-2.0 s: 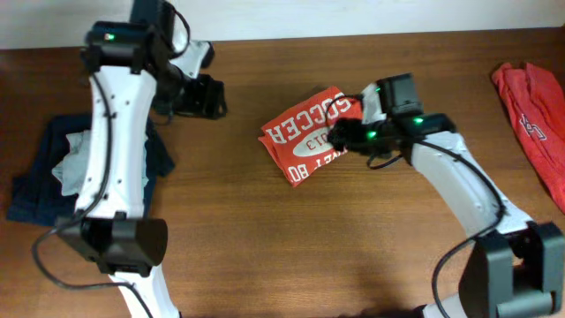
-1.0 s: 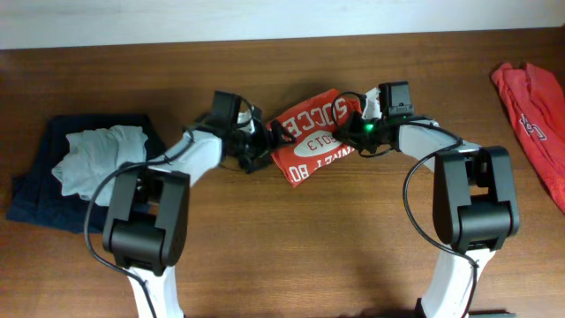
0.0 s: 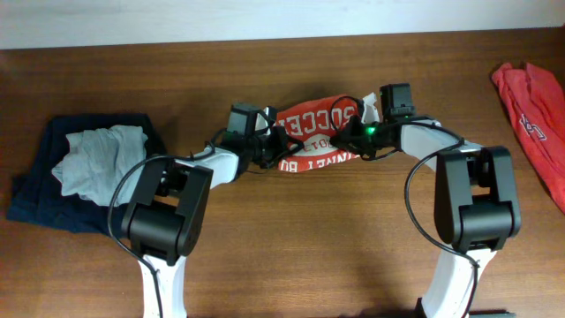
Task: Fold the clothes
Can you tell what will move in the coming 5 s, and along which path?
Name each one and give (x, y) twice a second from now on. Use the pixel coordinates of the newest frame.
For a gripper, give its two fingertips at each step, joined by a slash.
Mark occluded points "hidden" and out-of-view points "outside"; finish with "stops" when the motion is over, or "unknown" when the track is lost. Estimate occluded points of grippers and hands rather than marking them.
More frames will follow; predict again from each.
folded red soccer T-shirt: (318, 133) (261, 126) (152, 136) (134, 141) (129, 145) (127, 149) (103, 150) (105, 156) stops
robot's left gripper: (301, 146)/(301, 146) (248, 126)/(250, 125) (139, 142)/(141, 141) (112, 152)/(115, 152) (162, 119)/(165, 120) (115, 158)/(118, 157) (74, 162)/(77, 161) (46, 178)/(72, 161) (50, 141)/(50, 141) (78, 159)/(81, 157) (109, 119)/(128, 119)
robot's right gripper: (332, 140)/(332, 140) (370, 124)/(370, 124) (372, 125)/(372, 125) (372, 127)/(372, 127) (372, 128)/(372, 128) (371, 132)/(372, 132) (373, 132)/(373, 132) (373, 132)/(373, 133) (373, 133)/(373, 133) (373, 138)/(373, 138) (409, 111)/(419, 110)

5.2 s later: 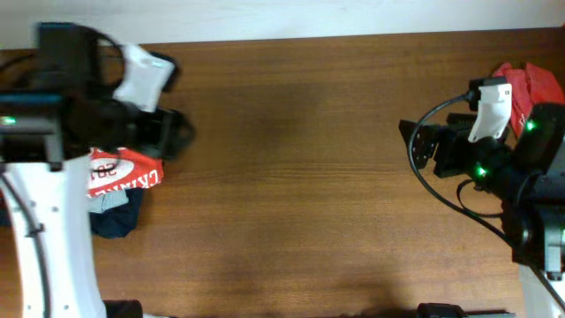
robot's left gripper: (161, 120)/(196, 133) (187, 117)/(233, 149) (186, 117)/(232, 149) (186, 117)/(232, 149) (186, 117)/(232, 149) (186, 117)/(232, 149) (186, 117)/(232, 149) (186, 117)/(232, 149) (185, 118)/(232, 151) (154, 74)/(211, 104) (135, 146)/(191, 167)
robot's right gripper: (402, 125)/(447, 118) (397, 136)/(441, 134) (386, 153)/(426, 149) (415, 179)/(471, 161) (420, 191)/(477, 182) (393, 216)/(439, 207) (389, 219)/(433, 211) stops

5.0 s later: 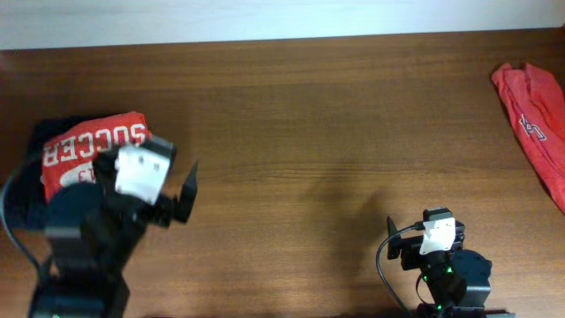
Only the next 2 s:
robot's left gripper: (135, 146)/(191, 167) (149, 203)/(201, 219) (167, 206)/(213, 221) stops

